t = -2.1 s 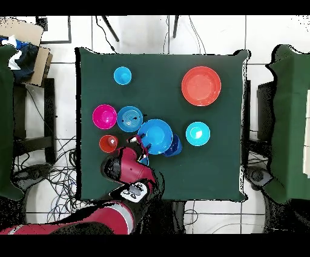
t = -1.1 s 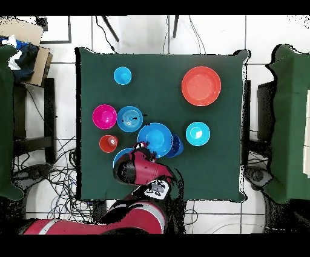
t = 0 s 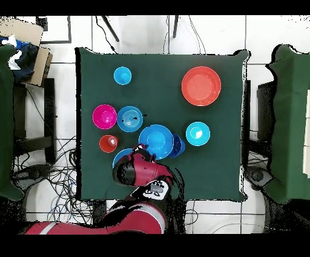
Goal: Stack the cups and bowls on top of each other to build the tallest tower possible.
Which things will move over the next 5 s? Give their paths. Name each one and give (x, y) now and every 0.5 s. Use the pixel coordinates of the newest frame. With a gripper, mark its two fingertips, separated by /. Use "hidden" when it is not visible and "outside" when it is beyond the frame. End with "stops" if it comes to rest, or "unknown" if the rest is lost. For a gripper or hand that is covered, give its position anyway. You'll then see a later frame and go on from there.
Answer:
gripper: (148, 145)/(154, 152) (150, 145)/(155, 152) (153, 142)/(158, 150) (154, 142)/(160, 150) (152, 142)/(158, 150) (152, 143)/(158, 151) (153, 146)/(159, 153) (157, 147)/(162, 155) (157, 147)/(163, 155) (156, 148)/(161, 156) (155, 151)/(160, 159)

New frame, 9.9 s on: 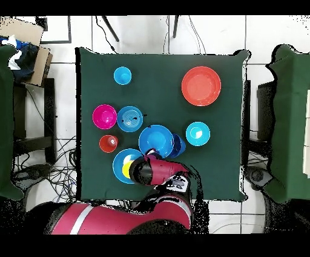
gripper: (159, 152)/(165, 159) (160, 150)/(166, 156) (161, 147)/(167, 153) (162, 147)/(167, 153) (162, 147)/(167, 153) (162, 147)/(167, 153) (162, 147)/(167, 153) (162, 147)/(167, 153) (163, 147)/(167, 152) (165, 146)/(168, 149) (166, 146)/(168, 148)

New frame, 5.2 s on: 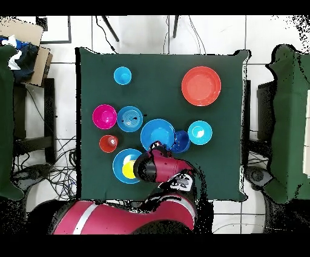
large blue bowl: (158, 136) (156, 131) (156, 132) (155, 134) (154, 138) (152, 139) (148, 140) (142, 145) (136, 150) (127, 154) (120, 156)
gripper: (166, 145)/(168, 147) (168, 141)/(168, 141) (168, 141)/(168, 141) (167, 143)/(167, 143) (166, 150)/(166, 150) (165, 150)/(165, 150) (160, 151)/(160, 151) (155, 157)/(155, 157) (151, 164)/(151, 164) (140, 166)/(140, 166) (132, 169)/(132, 169)

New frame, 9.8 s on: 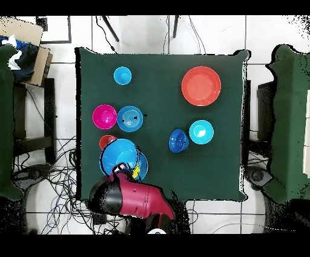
large blue bowl: (120, 158) (121, 161) (123, 161) (123, 161) (123, 159) (124, 159) (127, 161) (127, 161) (126, 161) (126, 162) (123, 166)
gripper: (132, 170)/(132, 170) (133, 172)/(133, 172) (135, 172)/(135, 172) (135, 172)/(135, 172) (136, 170)/(136, 170) (137, 168)/(137, 168) (138, 172)/(138, 172) (138, 172)/(138, 172) (138, 172)/(138, 172) (137, 172)/(137, 172) (136, 175)/(136, 175)

